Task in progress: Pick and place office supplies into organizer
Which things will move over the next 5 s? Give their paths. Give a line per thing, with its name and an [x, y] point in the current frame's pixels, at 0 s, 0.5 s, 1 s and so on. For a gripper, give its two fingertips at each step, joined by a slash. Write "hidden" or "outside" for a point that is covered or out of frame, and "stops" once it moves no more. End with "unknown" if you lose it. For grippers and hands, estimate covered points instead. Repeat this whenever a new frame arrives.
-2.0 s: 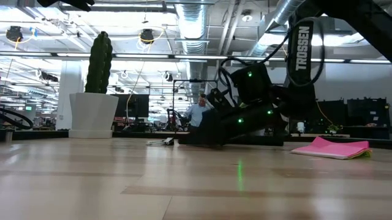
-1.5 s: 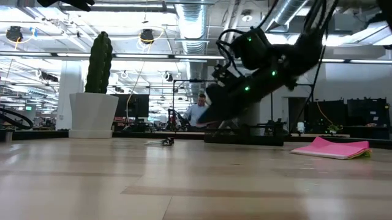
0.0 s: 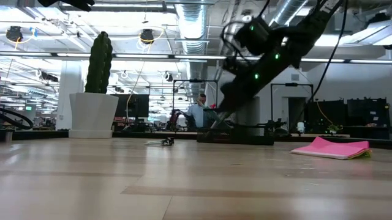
black binder clip: [162, 142] [162, 142] [162, 142] [162, 141] [165, 139] [167, 137] [199, 110] [212, 111] [213, 119] [213, 126] [212, 134]
robot's right gripper: [218, 112]/[223, 108] [189, 93]/[193, 95] [158, 124]/[162, 122] [160, 140]/[161, 137] [166, 151]/[166, 148] [164, 142]/[167, 143] [201, 96]/[205, 95] [213, 108]/[218, 104] [193, 94]/[199, 95] [168, 113]/[169, 113] [162, 138]/[166, 136]

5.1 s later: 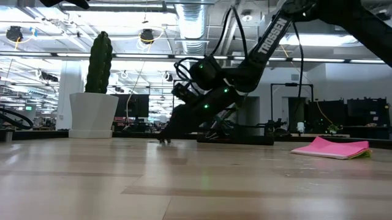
black mesh desk organizer: [233, 128] [237, 128] [241, 128] [243, 128] [243, 128] [243, 128] [269, 128] [288, 128] stops
black binder clip: [212, 136] [215, 136] [219, 136] [221, 136] [221, 136] [221, 136] [244, 138] [259, 139] stops
small metal clip: [162, 142] [163, 141] [162, 136] [158, 111] [208, 106] [216, 112] hidden hidden hidden hidden hidden
robot's left gripper: [90, 9]/[91, 2] [90, 9]/[91, 2] [91, 9]/[92, 2] [90, 9]/[91, 2] [90, 9]/[91, 2] [93, 12]/[94, 6] [96, 14]/[98, 8] [104, 7]/[104, 1] [105, 5]/outside outside outside
robot's right gripper: [161, 140]/[165, 138] [162, 140]/[167, 138] [164, 145]/[169, 146] [156, 111]/[162, 114] [208, 103]/[211, 102] [216, 108]/[219, 105] [240, 114]/[240, 111] [263, 98]/[264, 97] [277, 43]/[282, 57] [332, 95]/[333, 98] [321, 137]/[325, 135]

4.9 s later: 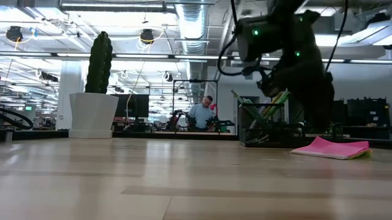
pink sticky note pad: [332, 149] [332, 152] [320, 140] [315, 124] [327, 94] [320, 119] [320, 130] [320, 131] [320, 131] [320, 131] [310, 135]
robot's right gripper: [321, 130]/[325, 129] [328, 154]/[333, 153] [318, 154]/[319, 154] [303, 112]/[303, 112] [329, 84]/[330, 84] [312, 96]/[316, 96] [300, 105]/[311, 104] [310, 82]/[322, 81] [323, 85]/[333, 83] [340, 104]/[341, 103] [321, 123]/[321, 123]

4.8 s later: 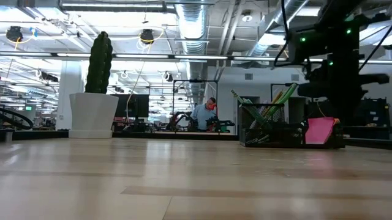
black mesh desk organizer: [288, 128] [275, 129] stops
black binder clip: [260, 139] [245, 139] stops
pink sticky note pad: [320, 131] [298, 139] stops
robot's left gripper: outside outside outside [78, 12]/[75, 3] [91, 9]/outside [100, 54]/[99, 46] stops
robot's right gripper: [344, 119]/[344, 119] [319, 122]/[319, 122] [305, 91]/[305, 91] outside [333, 11]/[333, 11] [345, 55]/[345, 55] [345, 63]/[345, 63] stops

